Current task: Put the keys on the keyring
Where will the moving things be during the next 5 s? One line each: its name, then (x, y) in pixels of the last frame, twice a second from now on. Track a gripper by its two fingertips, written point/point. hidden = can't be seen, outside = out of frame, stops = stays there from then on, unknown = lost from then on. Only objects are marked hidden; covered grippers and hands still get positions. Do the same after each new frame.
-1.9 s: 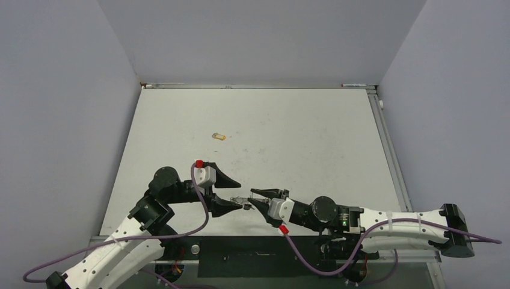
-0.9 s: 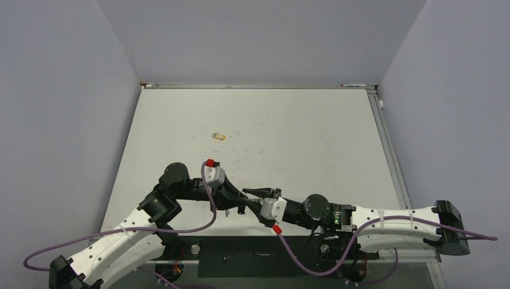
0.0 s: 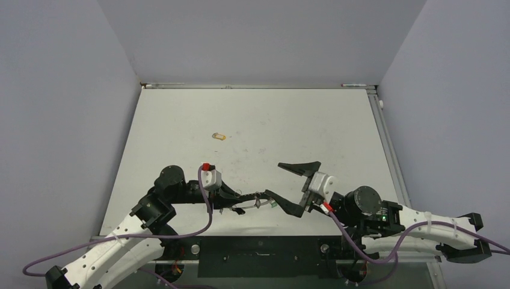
large metal keyring plate: (249, 200) (248, 208) (248, 211) (247, 210) (246, 210) (245, 211) (245, 214) (240, 205) stops
key with green tag: (273, 204) (273, 210) (273, 213) (272, 213) (271, 212) (270, 213) (268, 223) (265, 221) (261, 229) (257, 238) (253, 244)
key with black tag: (238, 211) (234, 217) (233, 219) (232, 219) (231, 219) (230, 221) (227, 225) (225, 212) (229, 215) (234, 219) (237, 221)
key with blue tag: (221, 211) (219, 218) (218, 220) hidden hidden hidden hidden hidden hidden hidden (232, 184)
robot's left gripper: (243, 197)/(243, 200) (243, 206)/(243, 208) (242, 208)/(242, 210) (242, 207)/(242, 209) (240, 207)/(241, 209) (240, 207)/(241, 210) (237, 195)/(239, 212) (225, 183)/(230, 204) (230, 187)/(232, 196) (233, 192)/(234, 199) (234, 196)/(235, 199)
robot's right gripper: (264, 190)/(276, 164) (244, 178)/(248, 165) (245, 189)/(244, 178) (238, 207)/(237, 199) (238, 205)/(237, 203) (238, 206)/(237, 203) (243, 200)/(242, 197) (242, 194)/(241, 191) (237, 197)/(237, 194) stops

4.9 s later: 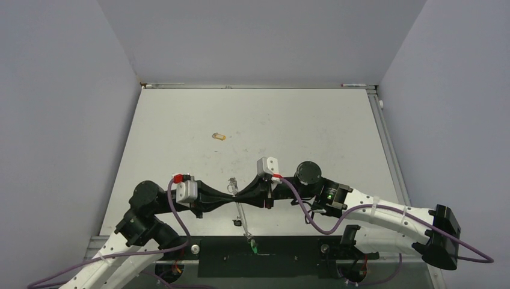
large metal keyring plate: (240, 209) (238, 201) (237, 193) (235, 186) (236, 196) (233, 201) (232, 202) (232, 200) (231, 199) (233, 202) (235, 206)
key with green tag: (253, 245) (250, 234) (247, 222) (247, 213) (256, 222) (248, 231) (238, 236) (243, 232) (248, 228) stops
key with black tag: (237, 222) (237, 216) (237, 209) (237, 204) (241, 212) (236, 220) (231, 221) (234, 219) (237, 217) hidden hidden
key with blue tag: (233, 184) (230, 178) (227, 172) (224, 168) (220, 176) (221, 179) (227, 177) (222, 179) (218, 180) hidden hidden
robot's left gripper: (235, 197)/(235, 199) (235, 192)/(235, 194) (232, 180)/(233, 181) (231, 177)/(232, 178) (231, 185)/(231, 187) (230, 190)/(230, 192) (230, 190)/(230, 192) (229, 189)/(229, 192) (219, 179)/(224, 196) (219, 185)/(222, 197) (224, 192)/(226, 203)
robot's right gripper: (234, 200)/(234, 197) (238, 196)/(244, 175) (244, 189)/(254, 169) (238, 195)/(246, 176) (245, 193)/(249, 175) (236, 194)/(236, 183) (233, 193)/(233, 188) (231, 192)/(231, 188) (229, 192)/(229, 188) (229, 198)/(229, 194) (230, 199)/(230, 196)

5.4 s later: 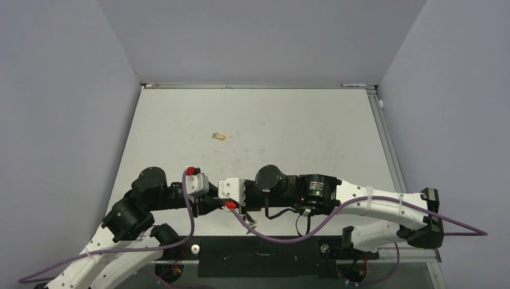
large metal keyring plate: (236, 208) (234, 205) (230, 202) (227, 198) (224, 194) (221, 210) (218, 256) (221, 261) (221, 263) (221, 259) (237, 232)
key with green tag: (251, 229) (258, 224) (257, 222) (248, 222) (237, 222) (233, 236) (244, 278) (242, 286) (244, 286) (240, 286) (238, 259)
key with black tag: hidden (247, 217) (246, 215) (238, 215) (228, 216) (221, 217) hidden hidden hidden hidden hidden
key with blue tag: hidden hidden hidden hidden (219, 165) (210, 188) (192, 245) (207, 235) hidden hidden hidden
robot's left gripper: (229, 195)/(230, 202) (233, 197)/(233, 199) (226, 194)/(227, 197) (222, 188)/(222, 191) (217, 185)/(218, 188) (218, 186)/(219, 188) (213, 178)/(214, 180) (200, 160)/(215, 168) (183, 159)/(203, 166) stops
robot's right gripper: (230, 200)/(230, 197) (235, 204)/(235, 189) (255, 202)/(263, 177) (235, 214)/(239, 194) (230, 227)/(228, 202) (224, 231)/(221, 207) (245, 180)/(255, 164) (237, 214)/(249, 202) (223, 251)/(233, 234) (229, 235)/(237, 224) (247, 201)/(256, 193)

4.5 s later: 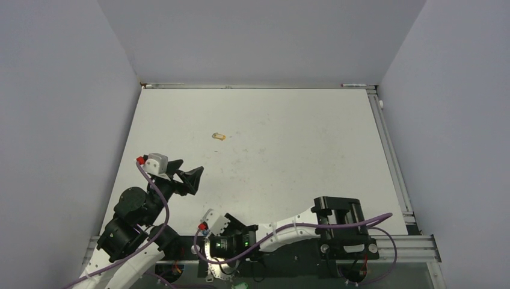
large metal keyring plate: (221, 259) (237, 232) (253, 205) (254, 205) (254, 206) (254, 207) (253, 206) (251, 205) (243, 202) (239, 198) (241, 195)
key with green tag: (240, 286) (238, 259) (237, 233) (237, 232) (237, 232) (237, 232) (238, 232) (239, 232) (238, 230) (243, 225) (251, 220)
key with black tag: hidden hidden (236, 221) (236, 221) (236, 221) (236, 221) (236, 219) (237, 218) (236, 218) (242, 217) (247, 214)
key with blue tag: hidden hidden (243, 179) (243, 178) (242, 177) (241, 176) hidden hidden (229, 181) (227, 179) (226, 177)
robot's left gripper: (182, 160)/(202, 166) (182, 160)/(202, 166) (196, 166)/(214, 170) (194, 166)/(212, 174) (196, 167)/(214, 177) (197, 168)/(214, 177) (198, 168)/(215, 178) (200, 169)/(216, 179) (207, 170)/(221, 184) (227, 182)/(231, 197) (232, 185)/(234, 198)
robot's right gripper: (229, 235)/(237, 225) (247, 202)/(255, 194) (258, 179)/(269, 171) (245, 201)/(249, 187) (244, 205)/(243, 193) (238, 203)/(238, 194) (237, 198)/(237, 195) (238, 196)/(237, 193) (238, 192)/(238, 189) (242, 190)/(242, 188) (242, 185)/(243, 182)

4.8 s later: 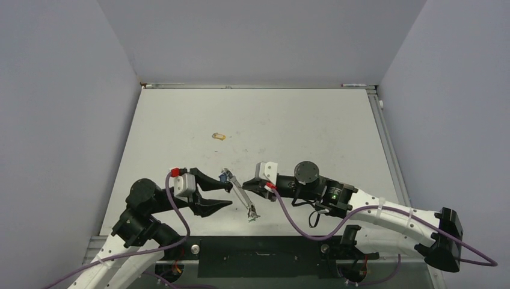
large metal keyring plate: (241, 195) (241, 197) (240, 199) (240, 200) (238, 199) (237, 199) (235, 201) stops
key with green tag: (253, 218) (247, 223) (241, 228) (237, 233) (245, 230) (250, 227) (241, 232) (229, 237) (235, 230) (240, 232) (232, 235)
key with black tag: (249, 213) (242, 215) (235, 218) (230, 220) (238, 219) (243, 219) (235, 220) (225, 223) (229, 220) (232, 221) (226, 220)
key with blue tag: (224, 177) (230, 177) (236, 177) (240, 177) (230, 179) (223, 181) (225, 181) (230, 182) (226, 178) (223, 181) (229, 181)
robot's right gripper: (243, 187)/(243, 184) (241, 188)/(241, 185) (237, 195)/(238, 192) (237, 195)/(237, 192) (236, 195)/(237, 192) (237, 194)/(237, 191) (236, 199)/(238, 180) (240, 181)/(247, 163) (235, 203)/(237, 185) (231, 200)/(233, 187) (228, 194)/(228, 190)

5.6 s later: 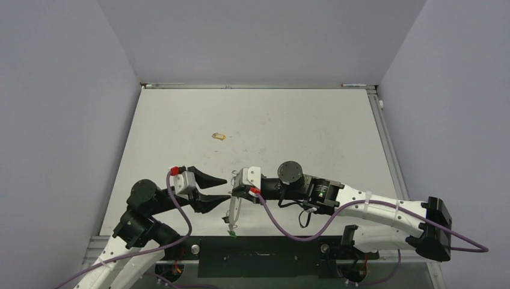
large metal keyring plate: (235, 201) (236, 201) (236, 200) (235, 200) (233, 199) (228, 203) (221, 200) (214, 195) (210, 191) stops
key with green tag: (232, 232) (234, 233) (236, 233) (237, 232) (231, 229) (233, 235) (229, 233) (227, 225) (228, 217) (224, 218) (222, 215)
key with black tag: (226, 219) (229, 219) (231, 219) (232, 220) (228, 220) (227, 224) (220, 220) (218, 212) (218, 207) (214, 208) (213, 207)
key with blue tag: (234, 179) (234, 179) (233, 179) (230, 178) (228, 177) (221, 180) (212, 179) (201, 178) (194, 177) (195, 174) (193, 171)
robot's left gripper: (227, 181)/(231, 194) (230, 186)/(232, 193) (232, 187)/(233, 193) (233, 189)/(234, 193) (231, 191)/(231, 193) (226, 194)/(227, 196) (213, 194)/(214, 196) (204, 181)/(205, 183) stops
robot's right gripper: (232, 194)/(232, 191) (236, 193)/(236, 189) (235, 193)/(235, 190) (233, 194)/(233, 190) (229, 195)/(229, 187) (235, 172)/(244, 150) (251, 123)/(269, 116) (218, 129)/(234, 121) (218, 138)/(230, 132) (212, 133)/(222, 129) (215, 132)/(217, 131)

